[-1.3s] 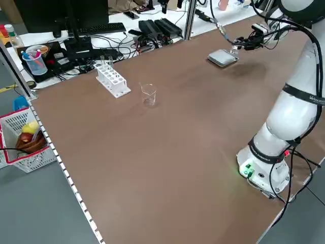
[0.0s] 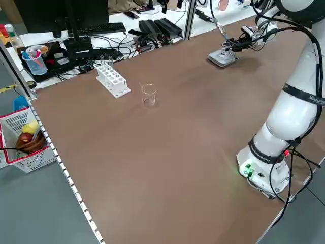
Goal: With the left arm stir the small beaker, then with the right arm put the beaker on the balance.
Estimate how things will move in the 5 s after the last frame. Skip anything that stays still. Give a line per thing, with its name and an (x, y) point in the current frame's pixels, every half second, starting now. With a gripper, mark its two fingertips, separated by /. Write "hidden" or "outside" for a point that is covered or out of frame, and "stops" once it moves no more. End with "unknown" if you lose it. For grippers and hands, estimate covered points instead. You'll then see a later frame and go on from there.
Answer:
black two-finger gripper: (222, 45)/(226, 50) (222, 45)/(226, 50) (222, 44)/(227, 50) (222, 43)/(228, 50) (224, 37)/(231, 44) (229, 28)/(235, 34) (232, 20)/(238, 25) (235, 13)/(240, 18) (237, 6)/(241, 12) (238, 2)/(243, 8) outside

